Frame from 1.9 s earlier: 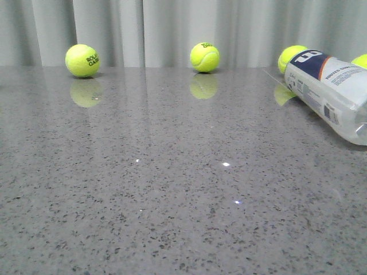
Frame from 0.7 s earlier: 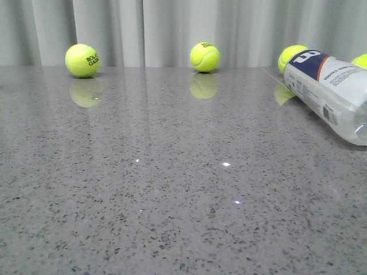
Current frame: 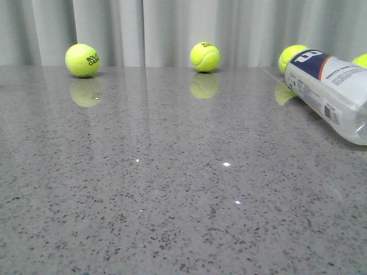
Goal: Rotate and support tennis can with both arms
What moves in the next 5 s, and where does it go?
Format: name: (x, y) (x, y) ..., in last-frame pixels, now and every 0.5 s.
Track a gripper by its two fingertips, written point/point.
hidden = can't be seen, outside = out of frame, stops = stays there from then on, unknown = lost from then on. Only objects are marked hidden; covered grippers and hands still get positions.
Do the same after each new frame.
white and blue tennis can: (331, 93) (331, 93) (326, 81) (320, 70) (288, 74) (248, 82) (209, 91) (208, 88) (207, 81) (205, 71) (205, 68)
robot's right gripper: outside outside (323, 69)/outside (320, 68)/(358, 83) (249, 42)/(265, 32) (223, 95)/(220, 76) (221, 101)/(217, 77) (229, 67)/(223, 41) (252, 17)/(252, 17) outside outside

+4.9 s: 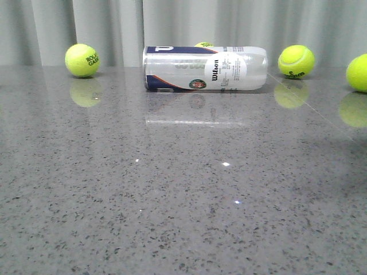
white and blue tennis can: (205, 68) (204, 69) (205, 76) (207, 82) (208, 78) (208, 68) (196, 16) (115, 24) (85, 36) (88, 36) (94, 34)
robot's left gripper: outside outside outside outside/(8, 21) (101, 56)/(124, 26) (159, 58)/(162, 52) outside outside outside outside outside

